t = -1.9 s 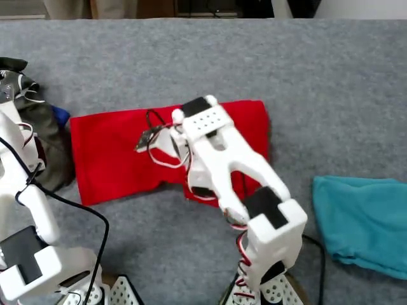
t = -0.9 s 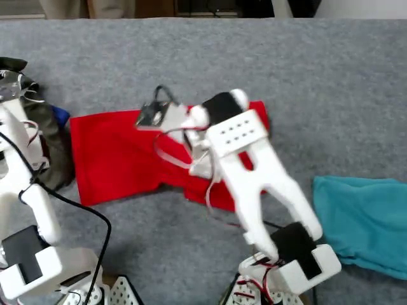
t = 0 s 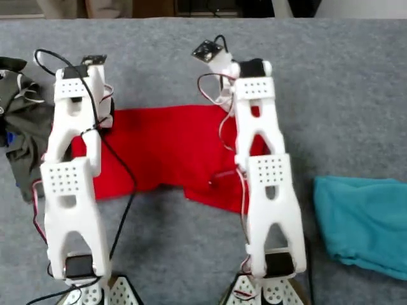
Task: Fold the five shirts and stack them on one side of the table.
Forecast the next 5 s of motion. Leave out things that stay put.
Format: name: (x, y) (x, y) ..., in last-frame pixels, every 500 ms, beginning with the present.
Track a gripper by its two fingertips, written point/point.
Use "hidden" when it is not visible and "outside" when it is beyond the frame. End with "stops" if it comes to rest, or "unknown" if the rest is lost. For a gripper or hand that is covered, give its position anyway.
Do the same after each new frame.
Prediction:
red shirt: (172, 152) (169, 143) (167, 140) stops
left gripper: (105, 132)/(91, 133) (102, 118)/(92, 119) (98, 113)/(88, 115) (95, 123)/(82, 124) (93, 130)/(79, 130) (90, 131)/(76, 130) stops
right gripper: (233, 118)/(240, 116) (235, 109)/(243, 107) (229, 110)/(238, 108) (227, 141)/(237, 138) (222, 164)/(232, 161) (219, 171)/(230, 168) (220, 172)/(230, 169) (221, 172)/(229, 169) (219, 173)/(226, 170) (216, 179)/(222, 175) (215, 179)/(221, 176)

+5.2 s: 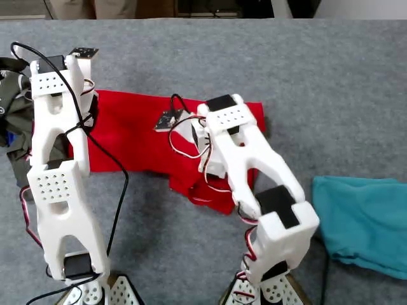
left gripper: (90, 131)/(76, 130) (88, 131)/(74, 130) (88, 126)/(73, 127) (88, 126)/(73, 127) (88, 126)/(73, 127) (88, 126)/(73, 127) (88, 126)/(73, 127) (84, 128)/(69, 130) (79, 130)/(65, 131) (77, 130)/(63, 132) (76, 131)/(61, 132)
right gripper: (215, 179)/(221, 176) (205, 204)/(211, 200) (226, 140)/(232, 137) (224, 134)/(231, 131) (226, 120)/(235, 117) (228, 112)/(238, 111) (209, 151)/(219, 148) (206, 209)/(216, 203) (205, 215)/(214, 209) (206, 203)/(213, 199) (210, 177)/(217, 173)

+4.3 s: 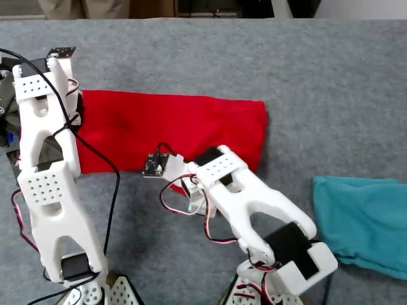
red shirt: (169, 139) (169, 137) (169, 135) (169, 133) (169, 134) (169, 138) (169, 141) (170, 141) (170, 141) (169, 133) (168, 129)
right gripper: (204, 214)/(212, 209) (208, 187)/(215, 183) (212, 161)/(219, 157) (216, 134)/(223, 132) (219, 125)/(227, 123) (205, 169)/(214, 165) (195, 203)/(204, 198) (196, 204)/(204, 199) (198, 204)/(204, 200) (213, 161)/(219, 157) (215, 134)/(221, 131)

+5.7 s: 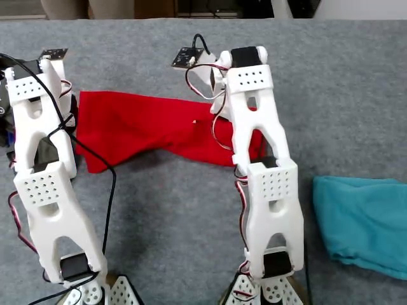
red shirt: (168, 128) (168, 128) (168, 128) (168, 128) (165, 128) (169, 127) (177, 126) (194, 129) (205, 129) (213, 129) (214, 131)
left gripper: (72, 132)/(58, 133) (75, 128)/(61, 131) (94, 115)/(74, 122) (107, 123)/(91, 126) (93, 126)/(88, 126) (120, 113)/(114, 113) (153, 104)/(147, 103) (186, 113)/(181, 111) (209, 119)/(204, 116) (232, 129)/(226, 126) (230, 118)/(220, 118)
right gripper: (222, 121)/(230, 119) (201, 136)/(210, 133) (197, 142)/(206, 139) (198, 142)/(207, 139) (205, 139)/(214, 136) (243, 122)/(252, 121) (283, 107)/(292, 108) (305, 108)/(314, 109) (309, 105)/(317, 107) stops

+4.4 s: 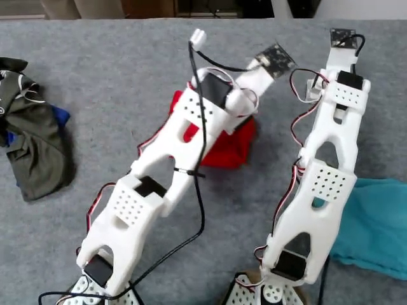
red shirt: (213, 129) (214, 130) (214, 132) (213, 133) (209, 134) (206, 135) (206, 135) (213, 137) (215, 137) (215, 136) (213, 132)
left gripper: (233, 131)/(228, 127) (230, 120)/(221, 119) (227, 109)/(215, 111) (216, 111)/(205, 111) (200, 111)/(190, 111) (185, 111)/(176, 110) (171, 110)/(163, 109) (167, 112)/(160, 111) (171, 125)/(163, 123) (177, 141)/(168, 138) (175, 146)/(166, 144)
right gripper: (312, 105)/(321, 107) (312, 105)/(321, 107) (312, 105)/(321, 107) (310, 105)/(319, 107) (302, 103)/(311, 104) (278, 110)/(287, 110) (232, 133)/(241, 130) (240, 149)/(249, 147) (244, 140)/(252, 138) (243, 125)/(251, 123) (241, 117)/(248, 115)

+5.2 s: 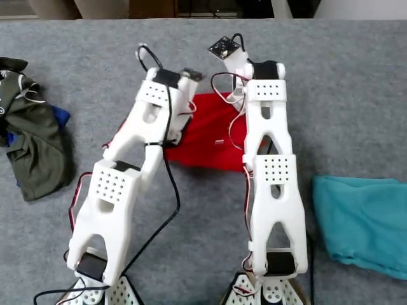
red shirt: (212, 130) (212, 131) (212, 132) (212, 134) (212, 134) (212, 134) (211, 135) (209, 135) (207, 127) (204, 117) (201, 110)
left gripper: (173, 146)/(164, 144) (174, 133)/(166, 131) (174, 122)/(166, 120) (170, 118)/(162, 116) (173, 115)/(164, 113) (170, 139)/(161, 137) (161, 150)/(153, 148) (157, 152)/(150, 149) (142, 137)/(134, 136) (124, 119)/(114, 120) (109, 104)/(99, 107)
right gripper: (240, 115)/(247, 113) (242, 124)/(251, 122) (244, 134)/(253, 132) (247, 141)/(256, 139) (251, 124)/(260, 122) (248, 130)/(258, 129) (237, 138)/(246, 136) (236, 138)/(244, 136) (234, 128)/(242, 126) (232, 117)/(240, 115) (233, 105)/(240, 103)

